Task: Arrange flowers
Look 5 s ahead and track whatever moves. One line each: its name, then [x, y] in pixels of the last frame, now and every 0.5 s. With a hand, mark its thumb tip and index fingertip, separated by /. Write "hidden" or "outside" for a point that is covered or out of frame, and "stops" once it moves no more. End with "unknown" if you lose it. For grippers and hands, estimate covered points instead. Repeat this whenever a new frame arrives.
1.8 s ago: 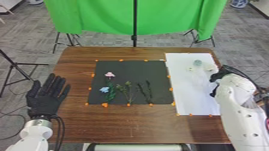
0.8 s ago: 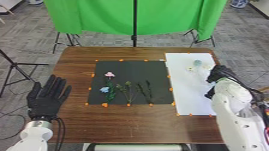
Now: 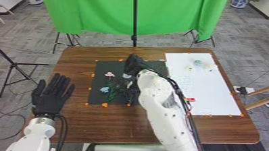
pale blue flower: [127, 75] [127, 81] [124, 83] stops
small cream daisy: [190, 68] [190, 68] [190, 68] [190, 68] hidden hidden hidden hidden [159, 66] [133, 79] [132, 80]
right hand: [129, 79]/[126, 73] [128, 84]/[125, 78] [127, 87]/[121, 81] [129, 86]/[122, 73] [179, 75]/[182, 59] [183, 79]/[185, 65] [187, 84]/[187, 71] [185, 83]/[185, 72] [161, 69]/[160, 63] [134, 81]/[133, 75] [132, 83]/[132, 77]

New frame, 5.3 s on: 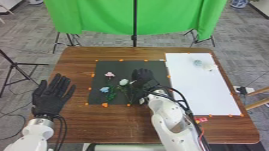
small cream daisy: [133, 82] [131, 86] [132, 90] stops
large white flower: [209, 67] [209, 67] [209, 67] [209, 67] [209, 67] [193, 63] [177, 60] [155, 64] [142, 74] [141, 81] [144, 81]
right hand: [134, 85]/[133, 78] [132, 89]/[131, 83] [134, 90]/[130, 81] [170, 83]/[166, 71] [205, 77]/[202, 61] [191, 72]/[190, 59] [177, 66]/[179, 58] [157, 68]/[159, 61] [145, 78]/[144, 70] [145, 83]/[143, 74] [156, 80]/[152, 67]

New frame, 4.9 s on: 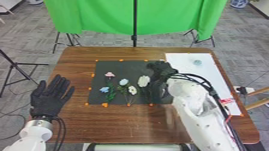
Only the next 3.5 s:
round teal flower: [198, 63] [198, 63] [198, 63] hidden [162, 82] [160, 86] [157, 91] [154, 96]
right hand: [151, 80]/[148, 66] [176, 82]/[172, 68] [200, 83]/[196, 70] [191, 73]/[194, 67] [166, 83]/[168, 76] [158, 85]/[160, 77] [155, 85]/[157, 75] [153, 85]/[154, 73]

